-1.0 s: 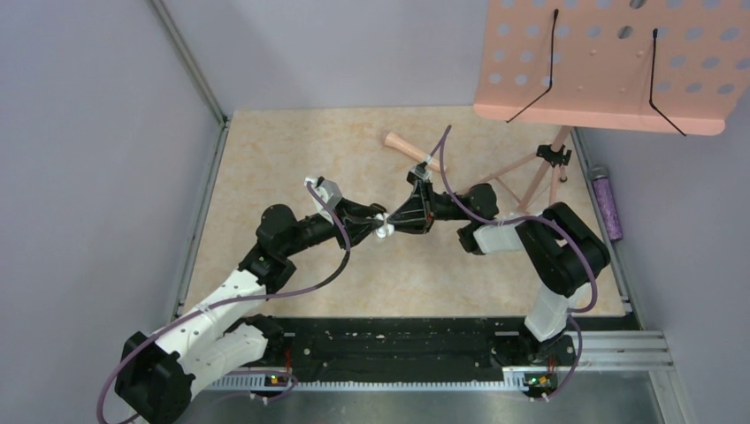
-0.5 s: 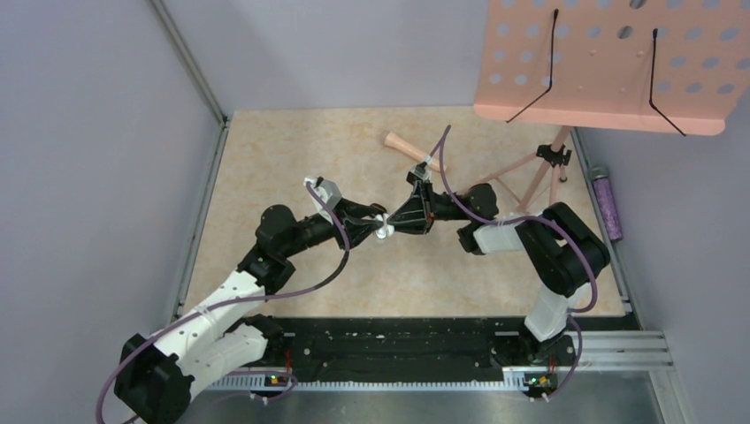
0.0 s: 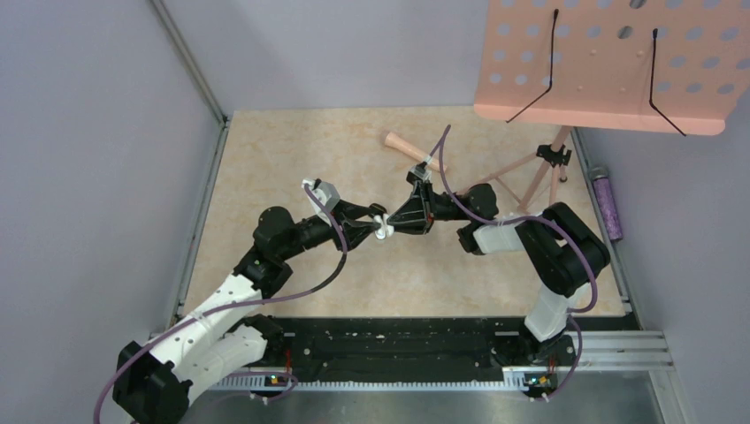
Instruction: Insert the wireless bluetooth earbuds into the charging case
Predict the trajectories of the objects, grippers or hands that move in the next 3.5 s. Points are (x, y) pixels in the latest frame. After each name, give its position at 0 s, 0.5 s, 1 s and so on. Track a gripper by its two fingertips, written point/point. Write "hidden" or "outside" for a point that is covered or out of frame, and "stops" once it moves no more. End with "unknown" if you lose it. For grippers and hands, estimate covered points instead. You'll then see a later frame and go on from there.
white charging case: (382, 227) (382, 227) (380, 228) (373, 237) (371, 257) (374, 269) stops
robot's left gripper: (372, 211)/(380, 224) (367, 213)/(376, 227) (340, 203)/(358, 214) (290, 205)/(312, 198) (282, 216)/(304, 205) (285, 217)/(307, 206) (289, 218)/(311, 207) (299, 222)/(325, 211)
robot's right gripper: (385, 223)/(384, 226) (385, 223)/(384, 226) (384, 223)/(383, 226) (372, 235)/(373, 237) (368, 263)/(370, 264) (376, 268)/(379, 269) (381, 262)/(396, 265) (425, 244)/(449, 244)

